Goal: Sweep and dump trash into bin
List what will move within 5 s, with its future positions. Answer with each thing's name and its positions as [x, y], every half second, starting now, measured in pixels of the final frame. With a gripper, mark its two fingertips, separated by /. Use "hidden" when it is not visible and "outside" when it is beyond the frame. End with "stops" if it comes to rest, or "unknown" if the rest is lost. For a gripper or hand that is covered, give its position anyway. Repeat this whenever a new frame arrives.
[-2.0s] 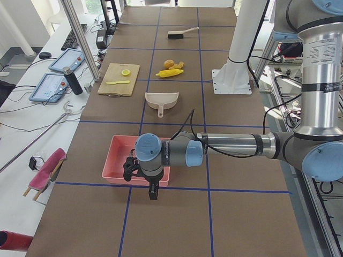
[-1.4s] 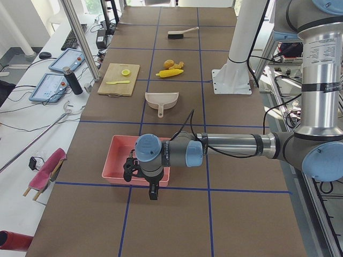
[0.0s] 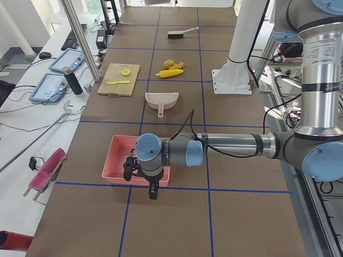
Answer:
robot's left gripper: [155, 194]/[157, 174] [153, 192]/[156, 172] [140, 167]/[145, 149] [143, 132]/[152, 119] [158, 111]/[170, 102] [166, 105]/[180, 100] [159, 110]/[172, 108] [159, 111]/[173, 109] [155, 112]/[169, 111] [151, 113]/[165, 112] [152, 115]/[165, 114]
robot's right gripper: [178, 7]/[177, 3] [179, 8]/[179, 4] [183, 11]/[183, 7] [186, 17]/[186, 13] [191, 25]/[191, 21] [195, 31]/[195, 26] [195, 34]/[194, 29] [194, 35]/[193, 31] [193, 36]/[193, 33] stops

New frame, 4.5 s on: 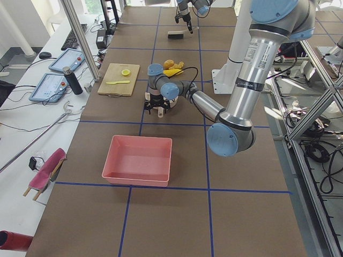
beige dustpan: [162, 101] [160, 100] [159, 100] [159, 97] [161, 91] [163, 86] [167, 84] [171, 83] stops
hand brush with black bristles: [180, 34] [176, 31] [173, 28] [169, 25] [167, 21] [167, 20] [170, 22] [174, 25] [175, 29] [175, 36] [176, 42]
robot's left gripper: [151, 113]/[165, 112] [152, 115]/[165, 114] [161, 115]/[161, 115] [159, 111]/[159, 111] [158, 101]/[158, 101] [166, 96]/[167, 96] [170, 94]/[171, 94] stops
robot's right gripper: [193, 36]/[193, 34] [192, 37]/[191, 35] [187, 33]/[187, 32] [182, 29]/[182, 28] [180, 24]/[180, 23] [182, 24]/[183, 24] [185, 23]/[185, 24] [188, 26]/[188, 26] [191, 30]/[191, 31] [190, 37]/[189, 37] [188, 44]/[188, 43]

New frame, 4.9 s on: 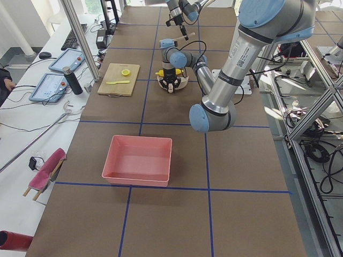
hand brush with black bristles: [175, 41] [177, 46] [179, 52] [180, 56] [179, 59] [179, 63] [180, 65] [182, 67] [183, 68] [175, 63] [168, 58]
yellow corn cob: [170, 73] [170, 73] [170, 73] [170, 73] [170, 74] [169, 75] [169, 76] [168, 78] [168, 79] [166, 80] [165, 80]
robot's right gripper: [188, 43]/[189, 42] [187, 52]/[187, 51] [191, 52]/[191, 53] [197, 57]/[196, 57] [196, 61]/[195, 61] [194, 67]/[194, 67] [194, 72]/[194, 72] [196, 76]/[196, 76] [198, 74]/[198, 74] [193, 64]/[193, 64] [183, 57]/[183, 57]

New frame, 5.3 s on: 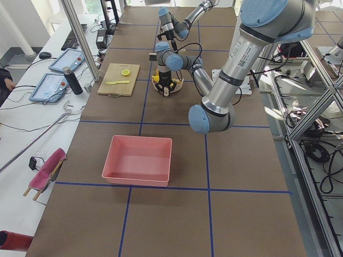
beige dustpan: [167, 86] [166, 86] [165, 87] [165, 87] [164, 87] [163, 86] [162, 86] [160, 86] [159, 86] stops
hand brush with black bristles: [163, 55] [161, 58] [165, 62] [169, 65] [173, 66] [175, 67] [172, 66] [168, 66] [165, 65] stops
yellow corn cob: [165, 81] [164, 81] [163, 81] [163, 81] [162, 81] [161, 80] [158, 81] [156, 81] [154, 82] stops
brown potato: [161, 72] [161, 72] hidden hidden hidden hidden hidden hidden [154, 75] stops
robot's right gripper: [179, 58]/[179, 58] [177, 60]/[176, 60] [180, 65]/[180, 65] [184, 68]/[184, 68] [188, 72]/[188, 72] [190, 74]/[190, 74] [190, 75]/[190, 74] [182, 70]/[183, 70] [179, 69]/[180, 68] stops

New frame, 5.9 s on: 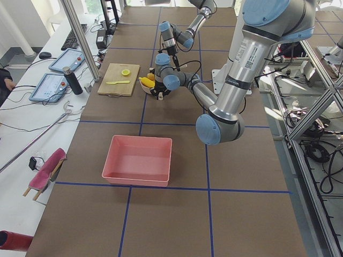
hand brush with black bristles: [165, 70] [168, 70] [171, 71] [174, 72] [173, 69] [172, 66] [169, 62] [162, 57] [156, 52] [156, 54] [156, 55]
brown potato: [152, 77] [151, 76] [151, 76] [150, 76] [150, 74] [150, 72] [151, 70] [150, 68] stops
robot's right gripper: [180, 73]/[180, 72] [182, 75]/[182, 75] [187, 76]/[187, 75] [189, 75]/[189, 74] [189, 72]/[188, 71] [188, 66]/[187, 65] [185, 65]/[185, 64] [178, 59]/[178, 59] [172, 55]/[172, 54] [174, 57]/[174, 56] [172, 58]/[171, 58]

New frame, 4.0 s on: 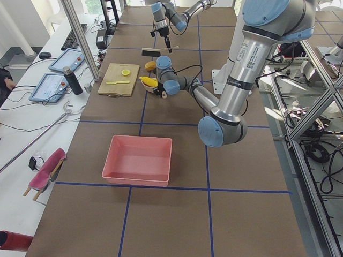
beige dustpan: [158, 86] [157, 87] [157, 87] [156, 88] [154, 86] [153, 84] [153, 83] [153, 83] [153, 82] [151, 81] [151, 80]
hand brush with black bristles: [156, 51] [156, 53] [156, 55] [155, 57] [158, 61] [160, 64] [164, 66] [166, 68] [166, 68] [162, 64] [161, 62]
yellow corn cob: [152, 83] [152, 84] [151, 84] [151, 85] [149, 82] [148, 80] [148, 80] [148, 80] [148, 79] [146, 78] [146, 77]
brown potato: [150, 66] [150, 66] [150, 66] [150, 66] [151, 68] [153, 71] [152, 72] [153, 73] [152, 73] [150, 71] [149, 70]
robot's left gripper: [164, 96]/[164, 96] [165, 95]/[165, 95] [164, 96]/[164, 96] [163, 97]/[163, 97] [162, 96]/[162, 95] [160, 92]/[160, 92] [159, 91]/[159, 91] [159, 91]/[160, 91] [159, 90]/[159, 90] [158, 88]/[158, 88] [158, 87]/[158, 87]
robot's right gripper: [172, 55]/[172, 54] [174, 56]/[174, 56] [172, 58]/[172, 58] [171, 59]/[170, 59] [173, 62]/[172, 61] [176, 64]/[175, 63] [179, 67]/[179, 66] [182, 71]/[182, 70] [181, 70]/[181, 69] [177, 68]/[177, 67] [176, 68]/[175, 66]

